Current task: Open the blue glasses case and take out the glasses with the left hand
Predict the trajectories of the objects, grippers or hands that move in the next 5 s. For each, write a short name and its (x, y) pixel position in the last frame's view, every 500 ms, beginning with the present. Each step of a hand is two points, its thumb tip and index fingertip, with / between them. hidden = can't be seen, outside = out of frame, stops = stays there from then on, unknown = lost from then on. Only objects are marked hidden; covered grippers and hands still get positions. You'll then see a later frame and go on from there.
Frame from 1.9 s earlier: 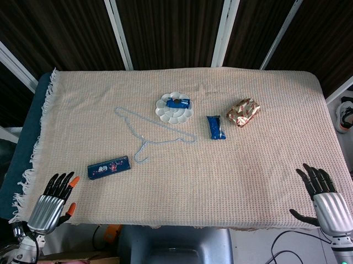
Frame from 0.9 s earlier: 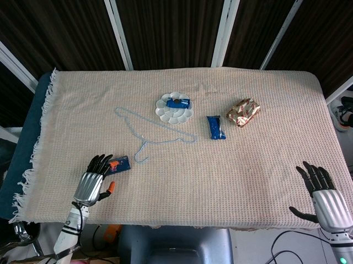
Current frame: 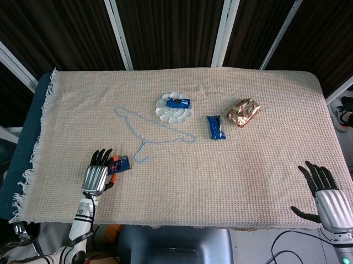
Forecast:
blue glasses case: (109, 168) (110, 168) (110, 168) (109, 166) (109, 160) (109, 160) (109, 163) (112, 180) (114, 191) stops
thin-framed glasses: hidden hidden hidden hidden (109, 168) (109, 168) (110, 171) (116, 185) (121, 194) (122, 196) hidden
left robot hand: (115, 174)/(117, 157) (115, 174)/(117, 161) (114, 173)/(117, 162) (112, 166)/(113, 158) (106, 157)/(107, 140) (96, 168)/(100, 158) (92, 178)/(98, 173) (100, 197)/(108, 191) (108, 204)/(118, 196) (124, 195)/(137, 187) (148, 194)/(160, 185)
right robot hand: (291, 207)/(299, 167) (291, 207)/(299, 167) (291, 207)/(298, 167) (290, 207)/(298, 166) (292, 207)/(299, 166) (290, 208)/(297, 167) (290, 208)/(298, 167) (291, 209)/(299, 167) (292, 209)/(300, 168) (292, 209)/(300, 168) (299, 206)/(311, 165)

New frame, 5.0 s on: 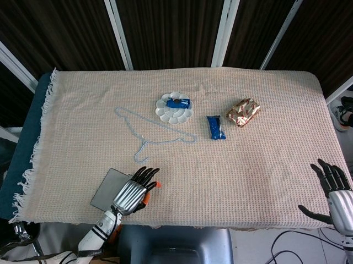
blue glasses case: (115, 194) (115, 194) (107, 195) (97, 197) (89, 202) (86, 208) (87, 214) stops
thin-framed glasses: hidden hidden hidden (100, 198) (97, 198) (92, 200) (90, 204) stops
left robot hand: (148, 194)/(160, 185) (143, 188)/(151, 182) (132, 184)/(138, 177) (115, 180)/(121, 172) (100, 179)/(105, 169) (85, 182)/(90, 173) (77, 189)/(82, 180) (80, 193)/(87, 179) (88, 199)/(96, 181) (91, 202)/(99, 188) (92, 202)/(98, 192)

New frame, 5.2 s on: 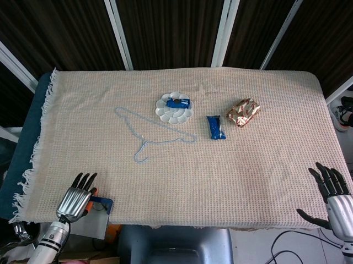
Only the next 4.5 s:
blue glasses case: (88, 216) (88, 214) (93, 208) (113, 200) (124, 185) (126, 175) (125, 167) (118, 150) (114, 142) (114, 142)
thin-framed glasses: (90, 206) (91, 203) (96, 198) (116, 190) (125, 176) (124, 177) (121, 186) stops
left robot hand: (92, 201)/(97, 193) (91, 200)/(97, 192) (96, 195)/(102, 186) (116, 186)/(121, 178) (126, 172)/(130, 164) (127, 163)/(130, 155) (126, 156)/(128, 148) (117, 143)/(116, 129) (106, 147)/(105, 123) (103, 156)/(103, 130)
right robot hand: (297, 210)/(309, 169) (297, 210)/(309, 169) (297, 210)/(309, 169) (300, 210)/(313, 169) (303, 210)/(318, 169) (305, 210)/(320, 168) (305, 210)/(321, 168) (306, 210)/(322, 168) (304, 209)/(319, 168) (302, 210)/(316, 168)

